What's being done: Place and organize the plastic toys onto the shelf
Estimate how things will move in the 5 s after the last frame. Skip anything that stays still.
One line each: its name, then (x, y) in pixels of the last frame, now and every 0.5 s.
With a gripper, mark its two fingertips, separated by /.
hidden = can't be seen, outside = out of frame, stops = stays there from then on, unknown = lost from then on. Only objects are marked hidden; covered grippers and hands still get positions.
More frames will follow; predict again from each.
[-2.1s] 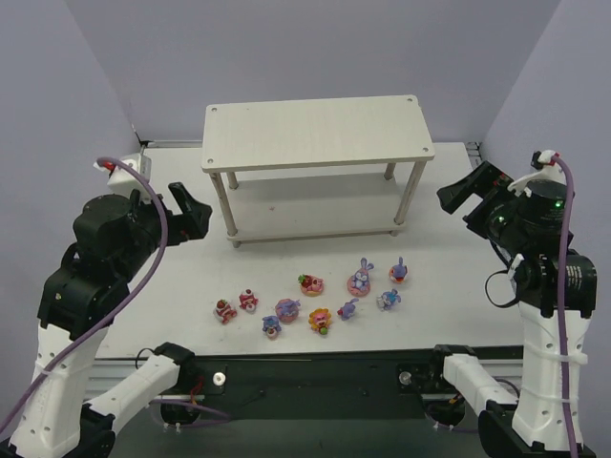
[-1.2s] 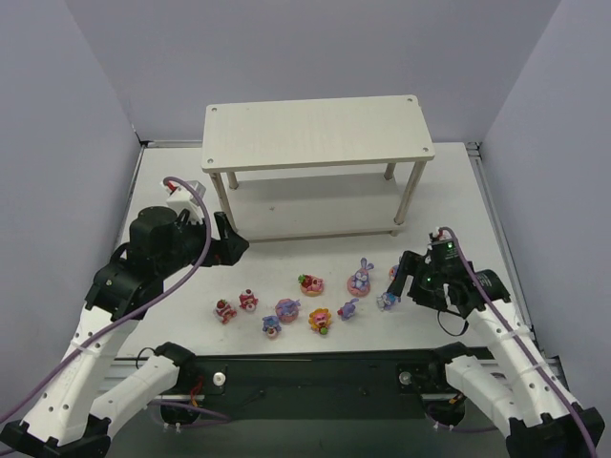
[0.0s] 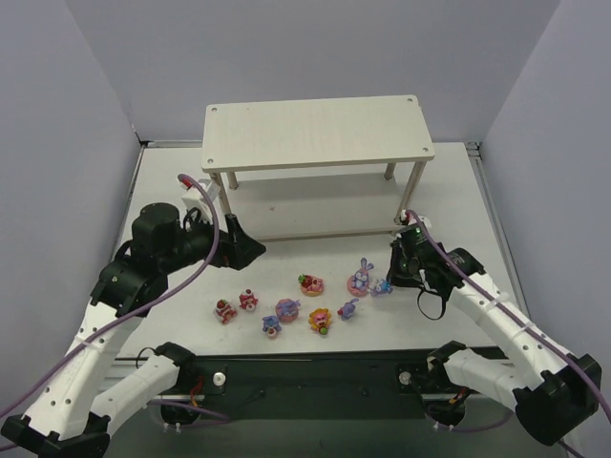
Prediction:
purple bunny with blue bow: (383, 286) (338, 300) (334, 305) (332, 303) (332, 303) (311, 268) (261, 185) (227, 122) hidden hidden hidden
robot's left gripper: (239, 241)/(266, 248) (314, 270)/(327, 295) (327, 287)/(337, 316) (327, 287)/(338, 316) (329, 294)/(337, 316) (327, 288)/(334, 303) (256, 185)/(272, 191) (220, 124)/(237, 122) (214, 126)/(231, 124) (215, 130)/(232, 129) (214, 131)/(239, 130)
robot's right gripper: (388, 279)/(389, 279) (348, 287)/(349, 287) (336, 292)/(337, 291) (335, 293)/(336, 293) (334, 294)/(335, 293) (327, 287)/(348, 283) (364, 248)/(393, 251) (364, 255)/(394, 260) stops

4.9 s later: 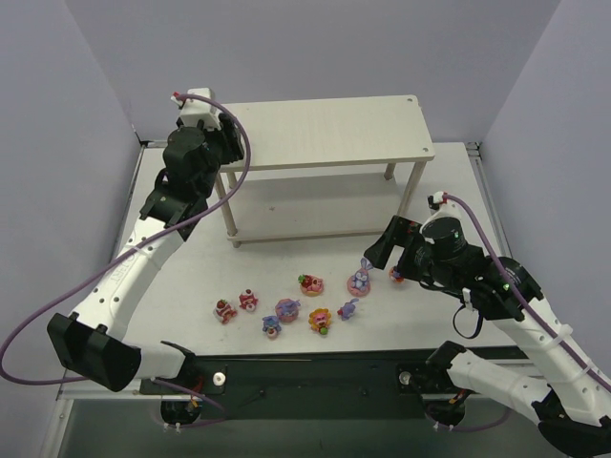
small purple bunny with red accessory: (347, 309) (347, 309) (347, 309) (347, 309) (347, 309) (347, 300) (339, 286) (331, 274) (322, 263) stops
robot's left gripper: (214, 131)/(238, 130) (207, 132)/(244, 131) (159, 158)/(202, 157) (212, 245)/(243, 249) (217, 251)/(246, 254) (223, 254)/(251, 259) (261, 258)/(283, 260) (292, 256)/(312, 264) (302, 256)/(326, 282) (305, 251)/(321, 268) (294, 243)/(319, 268)
robot's right gripper: (366, 254)/(396, 262) (367, 254)/(396, 262) (360, 262)/(390, 270) (348, 301)/(373, 303) (345, 303)/(358, 308) (351, 300)/(353, 301) (336, 264)/(338, 264) (331, 259)/(333, 259) (326, 259)/(327, 259) stops

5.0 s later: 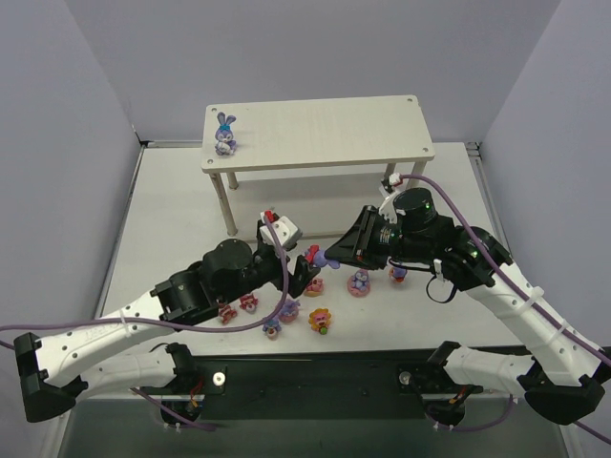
small purple bunny with red accessory: (321, 259) (321, 260) (322, 261) hidden (326, 254) (332, 250) (331, 250) (330, 248) (329, 253) (319, 216) (285, 161)
robot's left gripper: (295, 244)/(320, 269) (309, 244)/(331, 277) (316, 248)/(329, 268) (322, 249)/(331, 262) (330, 248)/(339, 261) (334, 253)/(342, 265) (334, 254)/(342, 267) (332, 253)/(340, 265) (316, 235)/(338, 267) (255, 223)/(286, 245) (182, 246)/(220, 243)
robot's right gripper: (326, 256)/(328, 257) (326, 258)/(328, 259) (326, 259)/(327, 260) (320, 250)/(338, 263) (337, 241)/(352, 238) (324, 253)/(335, 241) (325, 251)/(332, 244) (324, 249)/(330, 242) (322, 241)/(329, 235) (311, 195)/(321, 190) (273, 142)/(284, 139)

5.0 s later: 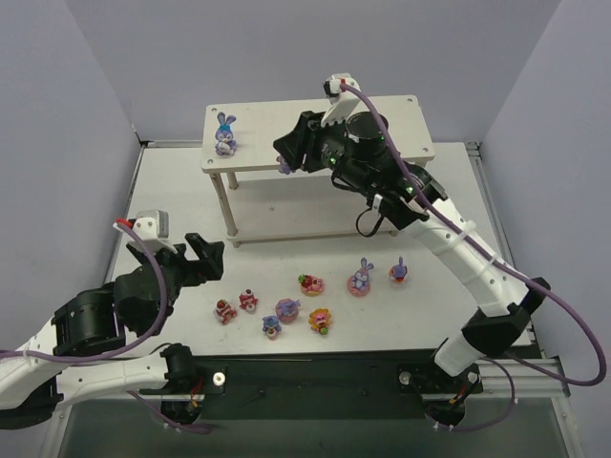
small purple bunny with red accessory: (285, 161) (262, 148) (262, 141) stops
robot's left gripper: (185, 245)/(223, 243) (172, 252)/(211, 248) (171, 252)/(210, 248) (170, 254)/(209, 249) (169, 254)/(208, 250) (167, 255)/(206, 250) (168, 252)/(207, 248) (195, 249)/(234, 249) (206, 247)/(244, 248) (206, 254)/(242, 255) (205, 256)/(242, 257)
robot's right gripper: (276, 143)/(286, 140) (251, 126)/(262, 124) (251, 118)/(261, 117) (249, 121)/(260, 120) (249, 121)/(261, 120) (243, 118)/(267, 117) (257, 122)/(289, 120) (310, 251)/(334, 235) (291, 317)/(314, 303) (278, 311)/(296, 305) (275, 304)/(289, 300)

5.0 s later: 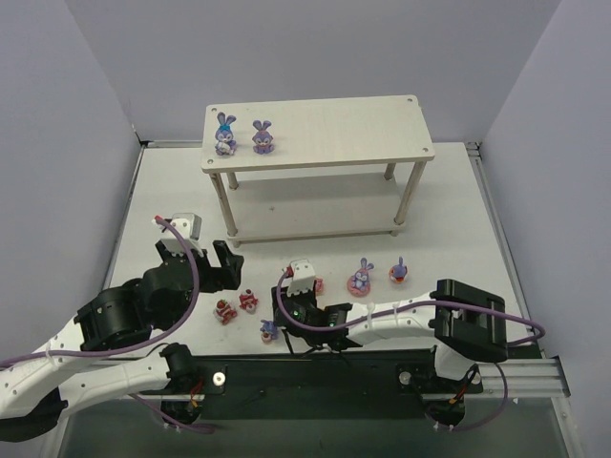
purple bunny in pink ring: hidden hidden (307, 208) (305, 175) (302, 149) (301, 143) stops
robot's left gripper: (205, 256)/(242, 257) (205, 256)/(242, 257) (203, 254)/(240, 255) (201, 254)/(238, 254) (200, 253)/(237, 253) (197, 253)/(234, 252) (195, 254)/(231, 252) (194, 254)/(230, 252) (192, 255)/(228, 253) (183, 256)/(220, 253) (174, 258)/(211, 254)
robot's right gripper: (275, 304)/(290, 300) (282, 299)/(286, 298) (302, 221)/(307, 220) (312, 156)/(317, 154) (302, 138)/(307, 135) (299, 130)/(304, 128) (296, 129)/(308, 125) (290, 123)/(314, 116) (299, 129)/(328, 120) (302, 207)/(327, 188) (264, 318)/(282, 295)

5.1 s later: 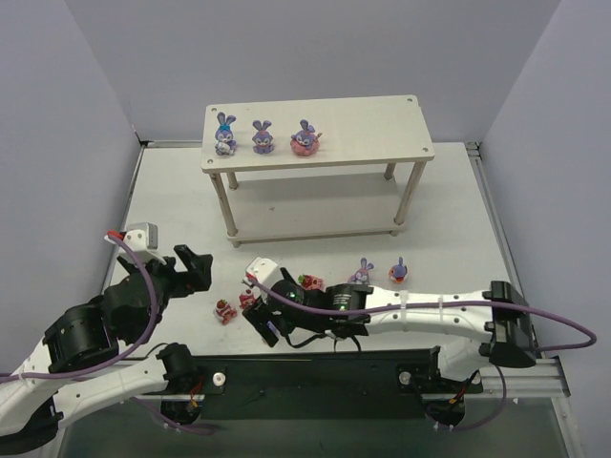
purple bunny holding a cake: (268, 331) hidden (267, 330) (277, 275) (288, 270) (297, 280) (303, 281) (304, 282) (309, 269) (335, 194) (362, 151)
robot's left gripper: (174, 259)/(210, 256) (173, 262)/(210, 259) (172, 263)/(208, 261) (190, 264)/(226, 269) (251, 264)/(277, 290) (287, 264)/(306, 297) (300, 260)/(316, 290) (312, 271)/(318, 285) (314, 261)/(321, 275) (335, 184)/(349, 194) (360, 135)/(377, 141)
robot's right gripper: (258, 328)/(275, 305) (255, 327)/(260, 322) (268, 315)/(269, 314) (286, 249)/(287, 248) (294, 252)/(295, 251) (300, 260)/(300, 259) (305, 263)/(306, 262) (308, 263)/(308, 262) (311, 254)/(332, 233) (384, 227)/(414, 219) (397, 247)/(425, 242)

